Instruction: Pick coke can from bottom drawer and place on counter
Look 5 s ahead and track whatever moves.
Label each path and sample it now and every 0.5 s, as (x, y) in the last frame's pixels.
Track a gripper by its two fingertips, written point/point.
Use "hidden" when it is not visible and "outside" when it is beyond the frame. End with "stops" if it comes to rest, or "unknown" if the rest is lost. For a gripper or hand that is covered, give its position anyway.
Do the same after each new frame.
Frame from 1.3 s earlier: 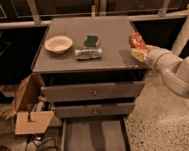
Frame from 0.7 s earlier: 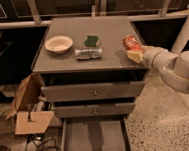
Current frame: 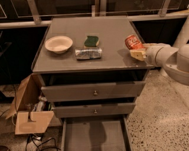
red coke can: (136, 47) (145, 44) (153, 42) (149, 42) (142, 42) (139, 43) (137, 44) (134, 44) (131, 44) (128, 44) (127, 44)
robot gripper: (130, 53)/(139, 47) (140, 50)/(148, 45) (147, 48)/(156, 42) (143, 49)/(152, 42) (137, 49)/(145, 42) (135, 50)/(142, 43) (133, 50)/(140, 43) (130, 49)/(137, 43) (128, 49)/(134, 42) (125, 49)/(132, 43) (124, 49)/(131, 43)

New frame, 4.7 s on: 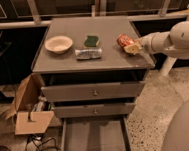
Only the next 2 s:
robot gripper: (124, 49)/(131, 43) (124, 49)/(131, 43) (123, 51)/(132, 42) (121, 53)/(134, 40) (120, 55)/(136, 38)

